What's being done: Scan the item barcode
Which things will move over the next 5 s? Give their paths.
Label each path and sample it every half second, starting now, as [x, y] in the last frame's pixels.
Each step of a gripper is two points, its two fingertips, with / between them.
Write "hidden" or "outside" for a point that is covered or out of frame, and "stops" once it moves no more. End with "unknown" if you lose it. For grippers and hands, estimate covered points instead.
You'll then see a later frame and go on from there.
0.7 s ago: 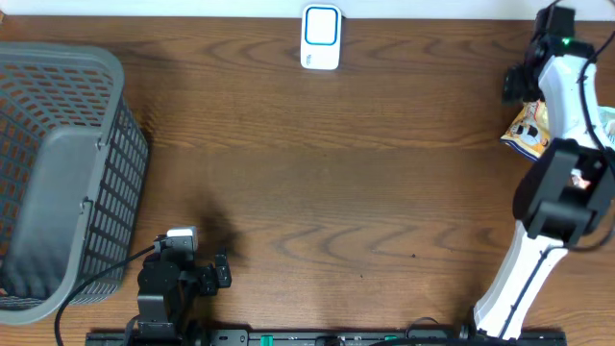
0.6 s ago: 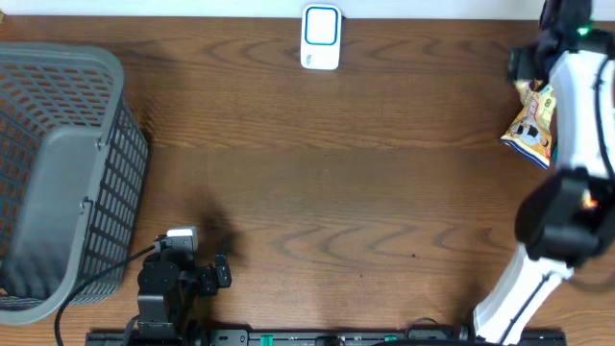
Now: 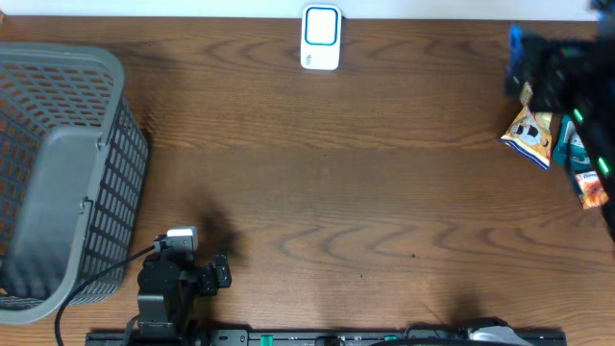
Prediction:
robot's left gripper: [177, 246]/[224, 246] [177, 246]/[224, 246] [177, 246]/[224, 246] [177, 246]/[224, 246] [177, 246]/[224, 246] [177, 246]/[224, 246] [177, 246]/[224, 246] [177, 246]/[223, 246] [169, 214]/[218, 215] [167, 197]/[218, 199] [165, 196]/[216, 199]
robot's right gripper: [517, 30]/[607, 30] [551, 169]/outside [543, 188]/outside [487, 181]/[552, 183] [467, 185]/[521, 190] [456, 193]/[506, 199] stops

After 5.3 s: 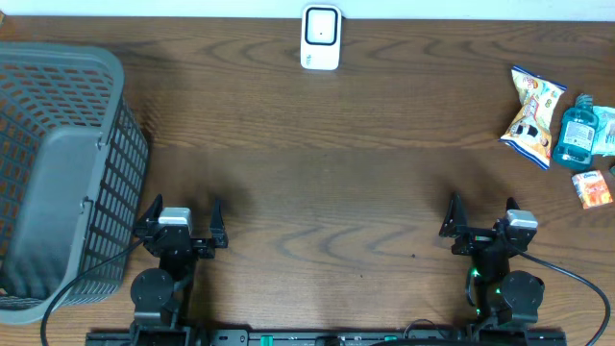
robot's right gripper: [456, 193]/[506, 199] [456, 193]/[506, 199] [455, 193]/[506, 199] [451, 194]/[501, 198] [450, 195]/[503, 196] [444, 197]/[497, 195] stops

